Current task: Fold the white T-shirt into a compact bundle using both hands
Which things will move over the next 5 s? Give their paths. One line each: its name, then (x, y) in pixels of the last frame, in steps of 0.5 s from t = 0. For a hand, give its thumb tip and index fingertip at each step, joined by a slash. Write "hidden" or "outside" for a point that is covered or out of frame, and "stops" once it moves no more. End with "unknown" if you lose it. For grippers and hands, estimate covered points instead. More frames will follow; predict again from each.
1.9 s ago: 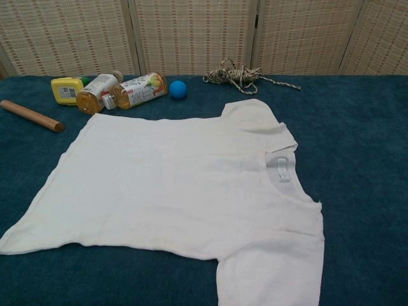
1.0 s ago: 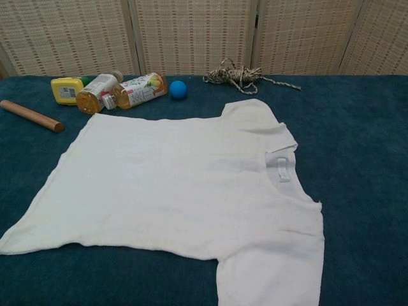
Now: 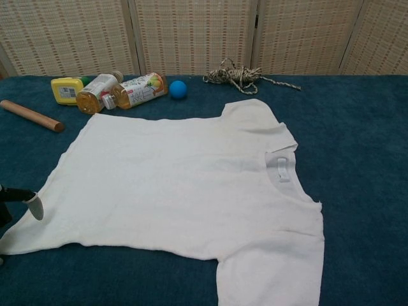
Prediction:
white T-shirt: (185, 193) (185, 193) (186, 193) (186, 192) (186, 192) (186, 192) (185, 192) (185, 192) (187, 194) (193, 202) (201, 221)
left robot hand: (1, 261)/(40, 218) (10, 255)/(41, 217) (19, 240)/(37, 221) (28, 231)/(34, 223) (33, 225)/(38, 217) (28, 227)/(33, 218) (27, 228)/(31, 218) (25, 228)/(30, 218) (18, 228)/(21, 220) (3, 232)/(6, 226) outside
right robot hand: outside outside outside outside (404, 184)/(379, 157) (361, 245)/(337, 212) (336, 242)/(319, 216) (316, 239)/(306, 223) (323, 236)/(317, 227) (352, 241)/(346, 232) (394, 254)/(386, 244)

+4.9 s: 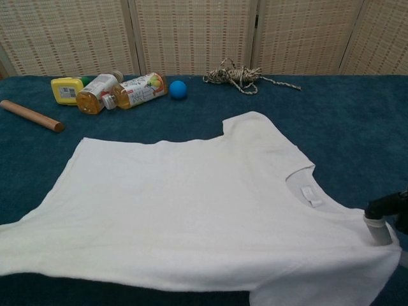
white T-shirt: (201, 217) (202, 235) (203, 244) (206, 231) (210, 226) (211, 223) (205, 216) (202, 212) (201, 210) (200, 208) (200, 207)
left robot hand: outside outside outside (0, 231)/(0, 221) (26, 210)/(29, 202) (54, 190)/(58, 184) (66, 181)/(70, 176) (67, 179)/(71, 174) (67, 176)/(71, 172) (68, 173)/(71, 169) (68, 173)/(71, 168)
right robot hand: (394, 254)/(386, 244) outside outside (407, 268)/(405, 258) (394, 245)/(389, 235) (374, 219)/(368, 208) (354, 200)/(349, 190) (339, 194)/(335, 185) (333, 187)/(328, 178) (329, 182)/(324, 173) (327, 184)/(323, 175)

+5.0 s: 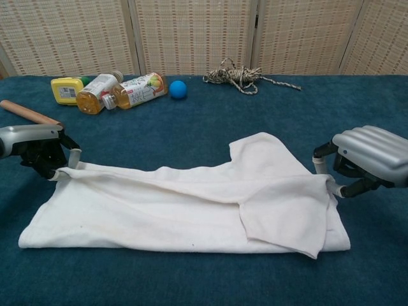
left robot hand: (68, 173)/(71, 168) (69, 171)/(83, 162) (59, 155)/(78, 124) (44, 145)/(64, 112) (29, 135)/(50, 99) (17, 134)/(40, 95) (10, 135)/(33, 96) (3, 134)/(27, 94) (0, 134)/(20, 94) (0, 139)/(13, 99) (0, 142)/(8, 102)
right robot hand: (327, 184)/(323, 175) (327, 182)/(323, 173) (326, 179)/(322, 170) (327, 181)/(305, 136) (334, 201)/(304, 158) (326, 235)/(301, 208) (309, 240)/(296, 225) (296, 203)/(293, 195) (286, 151)/(283, 142) (276, 132)/(272, 123) (268, 125)/(263, 116)

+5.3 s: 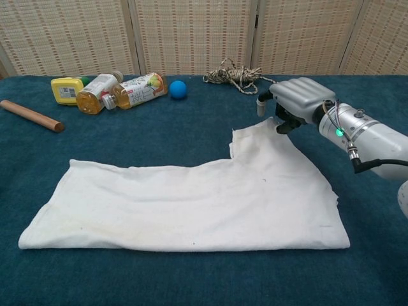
left robot hand: outside outside outside outside outside outside outside outside outside (0, 156)/(2, 120) (0, 178)/(25, 148)
right robot hand: (269, 126)/(261, 115) (268, 127)/(256, 105) (264, 140)/(254, 126) (264, 145)/(258, 134) (265, 139)/(261, 131) (275, 146)/(272, 137) (298, 179)/(293, 171) (306, 194)/(276, 167) (314, 200)/(281, 164) (342, 138)/(312, 99) (381, 106)/(353, 69)

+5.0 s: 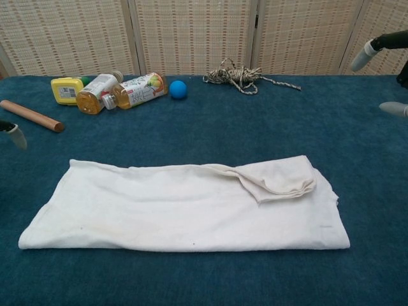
white T-shirt: (194, 207) (194, 207) (194, 207) (194, 207) (194, 206) (193, 206) (187, 207) (145, 207) (119, 207) (117, 206) (131, 201)
left robot hand: (0, 178)/(25, 148) (33, 192)/(62, 166) (47, 200)/(75, 178) (57, 203)/(84, 184) (65, 201)/(84, 192) (67, 200)/(76, 196) (49, 196)/(58, 191) (14, 184)/(18, 178) (0, 174)/(0, 168) (0, 167)/(0, 162) (71, 145)/(82, 146)
right robot hand: (381, 106)/(353, 69) (400, 109)/(376, 72) (407, 113)/(387, 74) (407, 116)/(392, 77) (407, 114)/(397, 75) (407, 110)/(401, 70) (407, 106)/(396, 69) (402, 98)/(385, 66) (402, 96)/(384, 66) (407, 100)/(392, 66) outside

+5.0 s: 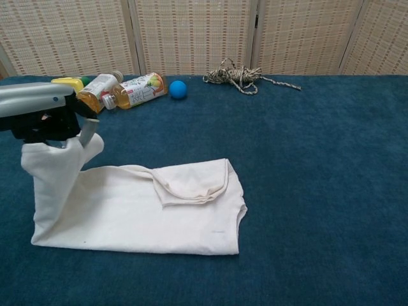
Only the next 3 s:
white T-shirt: (131, 201) (150, 206) (159, 207) (163, 208) stops
left robot hand: (71, 145)/(82, 146) (127, 154)/(138, 156) (170, 173)/(181, 171) (194, 186)/(203, 184) (201, 200)/(237, 164) (172, 180)/(209, 130) (81, 152)/(104, 102)

